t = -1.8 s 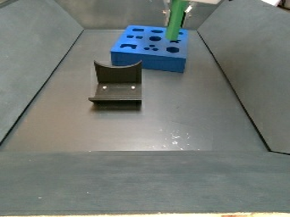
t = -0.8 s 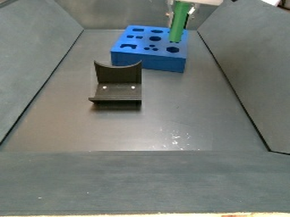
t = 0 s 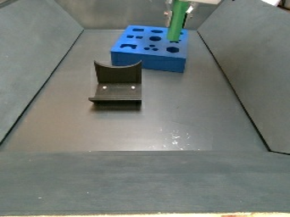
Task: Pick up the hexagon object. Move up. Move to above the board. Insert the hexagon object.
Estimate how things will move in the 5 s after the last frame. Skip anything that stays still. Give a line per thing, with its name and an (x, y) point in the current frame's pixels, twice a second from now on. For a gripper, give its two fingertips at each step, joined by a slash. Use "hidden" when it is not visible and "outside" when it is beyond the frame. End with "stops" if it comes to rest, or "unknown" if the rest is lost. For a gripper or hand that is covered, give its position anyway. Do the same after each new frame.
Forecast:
green hexagonal peg: (177, 20) (176, 18) (176, 17) (176, 18) (175, 17) (173, 17) (172, 19) (170, 20) (169, 21) (170, 21) (172, 14)
gripper: (169, 26)/(181, 27) (168, 25)/(180, 26) (168, 24)/(179, 25) (169, 24)/(181, 25) (167, 24)/(178, 25) (165, 23)/(177, 24) (164, 24)/(175, 25) (163, 28)/(174, 28) (162, 27)/(174, 28) (163, 27)/(176, 30) (164, 19)/(176, 22)

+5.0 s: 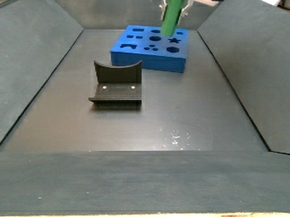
green hexagonal peg: (172, 14) (175, 15) (179, 16) (179, 16) (178, 16) (178, 16) (178, 16) (177, 15) (177, 10) (177, 12) (178, 18)
gripper: (164, 19)/(176, 22) (167, 21)/(179, 23) (174, 24)/(187, 25) (172, 24)/(184, 26) (171, 24)/(183, 26) (169, 22)/(181, 25) (169, 23)/(182, 25) (169, 23)/(182, 25) (169, 17)/(181, 19) (169, 18)/(181, 20) (170, 25)/(182, 26)

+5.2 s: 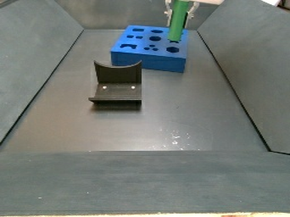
green hexagonal peg: (179, 20) (181, 23) (180, 21) (181, 24) (181, 24) (179, 22) (177, 22) (176, 22) (172, 25) (169, 30) (172, 28)
gripper: (170, 26)/(183, 28) (174, 31)/(186, 31) (172, 27)/(184, 28) (174, 32)/(187, 32) (173, 31)/(186, 32) (170, 27)/(183, 28) (171, 28)/(183, 29) (169, 27)/(181, 28) (163, 34)/(176, 35) (163, 36)/(175, 36) (165, 33)/(178, 34)

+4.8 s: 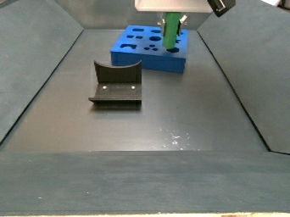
green hexagonal peg: (171, 29) (173, 26) (175, 28) (175, 28) (173, 27) (174, 29) (175, 31) (177, 33) (177, 33) (175, 32) (173, 31)
gripper: (164, 35)/(177, 35) (167, 33)/(179, 33) (169, 34)/(181, 34) (168, 34)/(180, 34) (166, 34)/(179, 34) (168, 39)/(180, 38) (169, 38)/(181, 37) (170, 40)/(182, 39) (170, 40)/(182, 38) (169, 39)/(181, 38) (167, 37)/(178, 36)

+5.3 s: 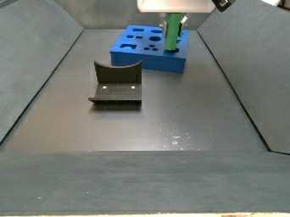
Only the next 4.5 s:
green hexagonal peg: (173, 30) (177, 33) (174, 34) (174, 39) (174, 42) (174, 44) (174, 45) (173, 46) stops
gripper: (166, 37)/(178, 37) (169, 40)/(181, 39) (168, 41)/(180, 40) (167, 45)/(178, 45) (168, 49)/(180, 48) (168, 51)/(180, 51) (167, 52)/(179, 51) (167, 52)/(178, 51) (165, 52)/(177, 51) (164, 52)/(176, 51)

